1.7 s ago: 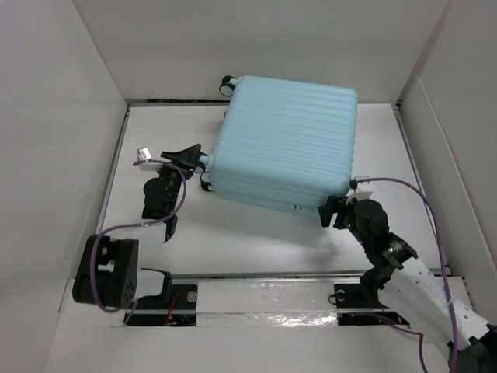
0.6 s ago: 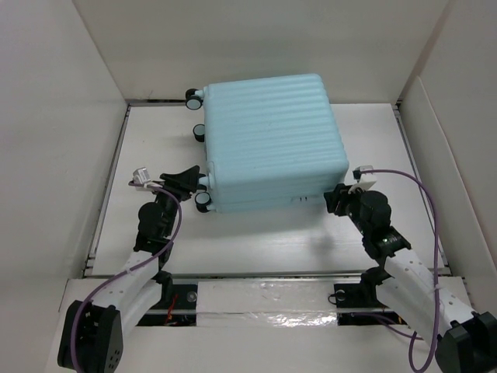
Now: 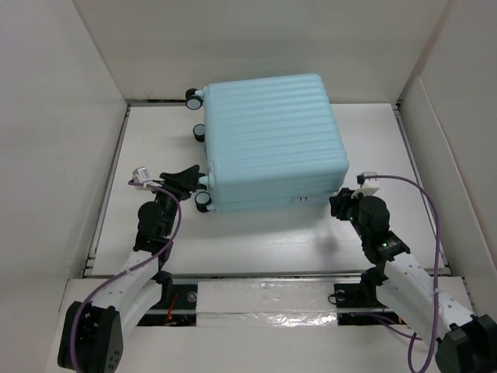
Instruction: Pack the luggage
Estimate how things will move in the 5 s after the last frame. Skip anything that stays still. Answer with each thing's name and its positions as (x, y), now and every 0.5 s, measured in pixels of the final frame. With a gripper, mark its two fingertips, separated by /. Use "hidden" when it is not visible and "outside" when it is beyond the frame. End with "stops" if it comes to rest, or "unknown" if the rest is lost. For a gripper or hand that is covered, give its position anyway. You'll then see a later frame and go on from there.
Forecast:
light blue wheeled suitcase: (272, 144) (273, 142) (273, 141) (273, 140) (272, 139) (275, 138) (280, 138) (288, 141) (296, 141) stops
robot's left gripper: (189, 169)/(195, 166) (190, 168)/(196, 164) (192, 167)/(198, 164) (194, 167)/(199, 164) (195, 166)/(200, 163) (187, 157)/(194, 152) (200, 163)/(207, 160) (217, 173)/(225, 171) (301, 189)/(301, 189) (263, 170)/(267, 171) (248, 191)/(260, 193)
robot's right gripper: (331, 196)/(341, 196) (331, 191)/(340, 190) (335, 187)/(336, 187) (337, 183)/(340, 183) (334, 182)/(334, 182) (306, 188)/(306, 188) (282, 196)/(282, 196) (256, 204)/(256, 204) (298, 189)/(298, 189) (292, 213)/(301, 206) (284, 208)/(292, 202)

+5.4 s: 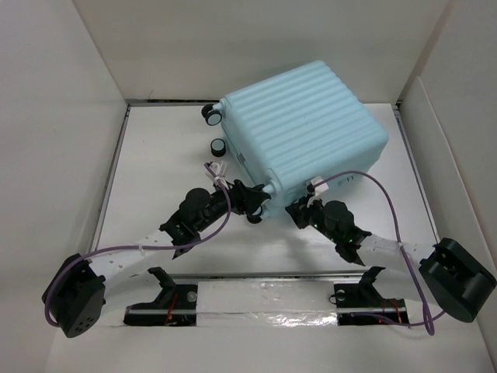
light blue wheeled suitcase: (298, 140) (304, 139) (305, 142) (303, 144) (304, 146) (309, 152) (311, 153) (314, 143) (323, 132) (335, 128) (316, 140)
robot's left gripper: (253, 190)/(265, 193) (276, 188)/(286, 191) (278, 189)/(287, 190) (211, 142)/(225, 136) (192, 124)/(216, 126) (206, 132)/(227, 140) (217, 144)/(227, 149) (225, 137)/(235, 142) (246, 151)/(255, 153) (262, 145)/(270, 146) (263, 175)/(270, 175)
robot's right gripper: (286, 205)/(286, 204) (287, 210)/(287, 210) (284, 215)/(284, 215) (270, 212)/(270, 212) (274, 219)/(274, 219) (293, 233)/(293, 233) (291, 233)/(291, 233) (307, 214)/(307, 214) (341, 192)/(341, 192) (335, 194)/(335, 194) (266, 184)/(266, 184)

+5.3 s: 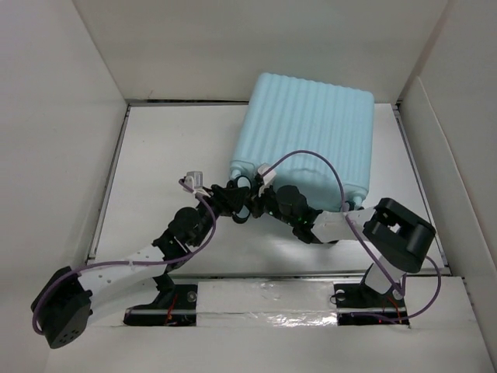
light blue wheeled suitcase: (304, 147) (319, 139) (327, 132) (322, 140) (323, 142) (327, 142) (330, 140) stops
robot's left gripper: (239, 188)/(247, 188) (279, 184)/(289, 185) (293, 183)/(293, 183) (288, 195)/(288, 195) (270, 191)/(280, 201) (275, 192)/(286, 196) (275, 187)/(283, 189) (272, 168)/(277, 169) (265, 182)/(270, 183) (255, 190)/(259, 190) (270, 185)/(272, 185)
robot's right gripper: (237, 197)/(237, 197) (273, 191)/(273, 191) (268, 180)/(268, 180) (265, 194)/(265, 194) (269, 197)/(269, 197) (277, 204)/(277, 204) (275, 199)/(275, 199) (261, 196)/(266, 194) (265, 221)/(283, 208) (284, 199)/(295, 193) (272, 188)/(294, 175)

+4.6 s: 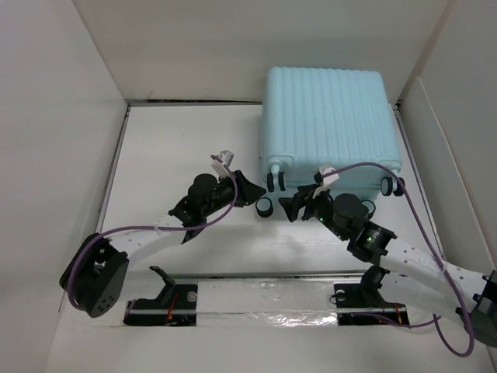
robot's left gripper: (260, 189)/(263, 189) (272, 186)/(274, 186) (276, 189)/(278, 189) (265, 181)/(268, 182) (261, 193)/(269, 195) (267, 189)/(272, 191) (272, 188)/(275, 189) (272, 187)/(272, 187) (251, 177)/(251, 177) (239, 152)/(239, 152) (253, 188)/(258, 191)
robot's right gripper: (280, 196)/(299, 186) (269, 187)/(291, 173) (264, 179)/(284, 169) (269, 177)/(283, 171) (269, 177)/(283, 171) (269, 177)/(282, 171) (268, 178)/(281, 171) (268, 178)/(281, 172) (273, 188)/(286, 179) (276, 196)/(288, 186) (276, 196)/(288, 185)

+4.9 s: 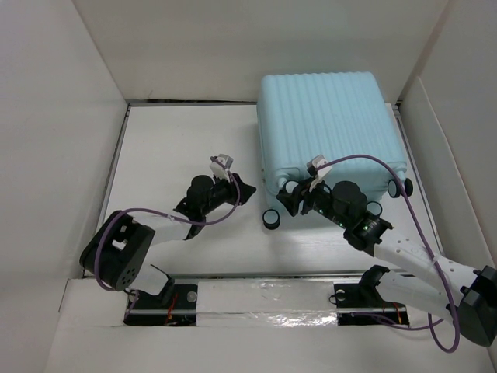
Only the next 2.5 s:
robot's left gripper: (248, 185)/(253, 187) (258, 181)/(263, 183) (258, 175)/(261, 176) (233, 167)/(247, 168) (207, 166)/(224, 168) unknown
robot's right gripper: (276, 196)/(288, 185) (276, 196)/(288, 185) (276, 196)/(288, 186) (272, 197)/(284, 186) (296, 184)/(321, 163) unknown

